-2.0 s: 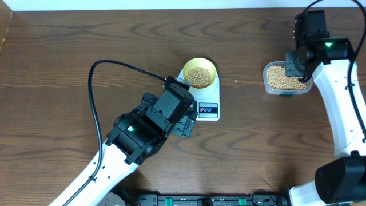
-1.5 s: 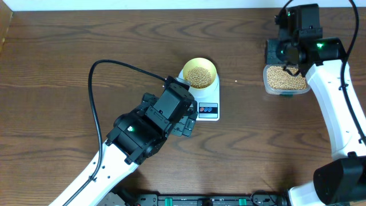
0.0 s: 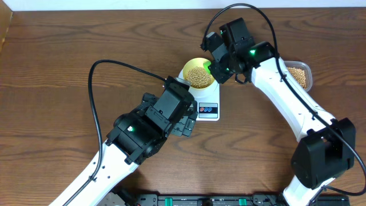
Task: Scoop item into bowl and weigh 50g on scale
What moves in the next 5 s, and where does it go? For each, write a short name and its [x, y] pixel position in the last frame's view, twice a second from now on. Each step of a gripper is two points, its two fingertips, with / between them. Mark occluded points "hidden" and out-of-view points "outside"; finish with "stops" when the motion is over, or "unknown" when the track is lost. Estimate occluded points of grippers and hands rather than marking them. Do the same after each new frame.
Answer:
green plastic scoop: [213, 66] [211, 68] [209, 69] [206, 71] [204, 73] [202, 73] [202, 73] [205, 68] [206, 65] [210, 61] [239, 45]
robot's right gripper: [214, 68]/[214, 68] [212, 70]/[212, 70] [210, 72]/[210, 72] [205, 74]/[205, 74] [202, 75]/[202, 75] [201, 76]/[201, 76] [202, 75]/[202, 75] [209, 66]/[209, 66] [209, 63]/[209, 63] [213, 60]/[213, 60] [252, 43]/[252, 43]

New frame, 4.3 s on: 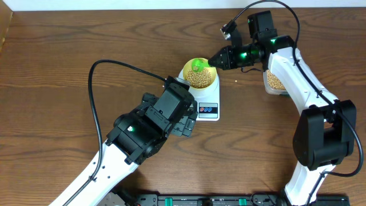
green plastic scoop: [205, 65] [224, 53] [262, 52] [287, 62] [298, 71] [295, 77] hidden hidden hidden hidden [284, 82]
robot's right gripper: [211, 62]/[211, 62] [231, 50]/[231, 50] [281, 48]/[281, 48] [298, 59]/[298, 59] [304, 72]/[304, 72] [296, 77]/[296, 77] [295, 72]/[295, 72] [291, 72]/[291, 72] [287, 77]/[287, 77] [276, 75]/[294, 77] [274, 65]/[306, 67]

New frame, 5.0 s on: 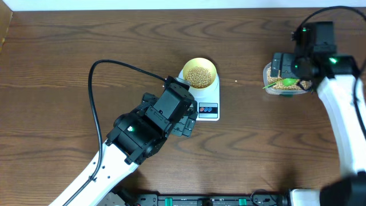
robot's right gripper: [274, 65]/[306, 67] [291, 85]/[329, 88] [302, 127]/[344, 130] [290, 119]/[324, 124] [277, 118]/[308, 121] [270, 115]/[301, 113] [269, 116]/[300, 114] [265, 119]/[295, 117] [266, 113]/[297, 108] [262, 117]/[291, 111] [261, 120]/[291, 114]

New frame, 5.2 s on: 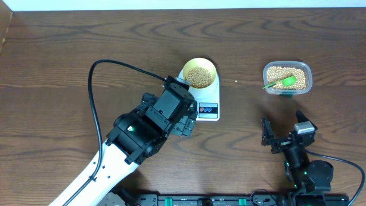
robot's left gripper: [160, 100]/[190, 113] [160, 100]/[190, 113] [160, 100]/[190, 113] [160, 100]/[190, 113] [106, 95]/[144, 99] [94, 112]/[130, 114] [117, 109]/[148, 116] [123, 115]/[151, 122] stops

